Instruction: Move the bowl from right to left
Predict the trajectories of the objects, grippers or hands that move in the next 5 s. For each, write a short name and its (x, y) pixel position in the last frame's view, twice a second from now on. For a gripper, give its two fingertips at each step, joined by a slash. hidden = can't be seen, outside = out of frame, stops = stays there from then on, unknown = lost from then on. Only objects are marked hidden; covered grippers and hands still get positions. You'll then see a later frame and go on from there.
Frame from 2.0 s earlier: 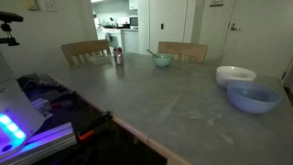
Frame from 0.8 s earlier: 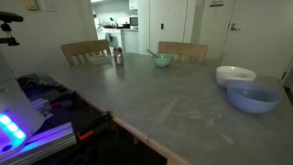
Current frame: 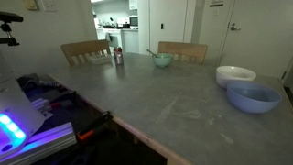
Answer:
gripper: outside outside outside outside outside/(131, 0) (183, 5)/(162, 8) (211, 12)/(188, 15) (241, 26)/(214, 29) (257, 36)/(226, 38) (259, 50)/(228, 51) (247, 76)/(216, 71)

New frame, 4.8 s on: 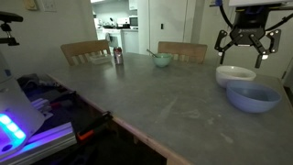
blue bowl: (253, 97) (253, 97) (253, 97) (254, 97) (255, 99) (251, 95) (248, 91) (229, 87) (190, 81) (157, 76) (142, 63)
gripper: (257, 67)/(224, 64) (240, 84)/(212, 77) (235, 86)/(210, 82) (229, 89)/(216, 86) (231, 90)/(229, 90) (232, 90)/(231, 90) (227, 85)/(225, 85) (207, 79)/(206, 79) (171, 73)/(170, 73) (142, 67)/(141, 67) (129, 56)/(128, 56)

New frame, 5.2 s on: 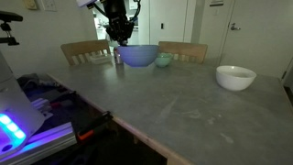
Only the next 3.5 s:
blue bowl: (138, 55) (121, 57) (104, 58) (106, 67) (108, 76) (110, 82) stops
gripper: (126, 51)/(125, 51) (109, 49)/(109, 49) (102, 51)/(102, 51) (105, 67)/(105, 67) (109, 74)/(109, 74) (109, 83)/(108, 80) (115, 81)/(110, 77) (111, 75)/(104, 70)

